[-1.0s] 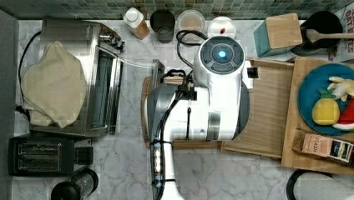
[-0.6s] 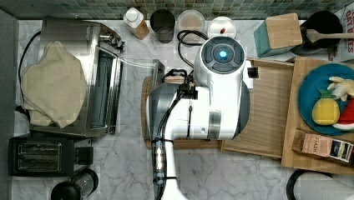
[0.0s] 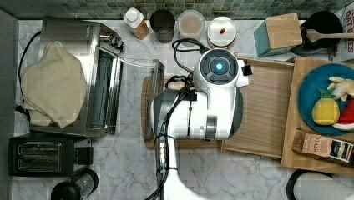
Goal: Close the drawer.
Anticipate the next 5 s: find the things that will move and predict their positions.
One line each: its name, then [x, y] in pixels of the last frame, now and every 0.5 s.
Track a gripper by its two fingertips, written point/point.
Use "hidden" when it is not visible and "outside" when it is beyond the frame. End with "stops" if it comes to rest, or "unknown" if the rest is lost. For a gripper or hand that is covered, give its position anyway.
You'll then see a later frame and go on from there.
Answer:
wooden drawer: [261, 107] [261, 107] [261, 107] [262, 107] [266, 108] [284, 110] [308, 113] [314, 114] stops
gripper: [209, 91]/[204, 88] [204, 95]/[200, 93] [204, 101]/[200, 99] [210, 97]/[206, 96] [216, 99]/[211, 98] [233, 102]/[228, 102] [269, 107]/[264, 107] [273, 107]/[268, 107] stops

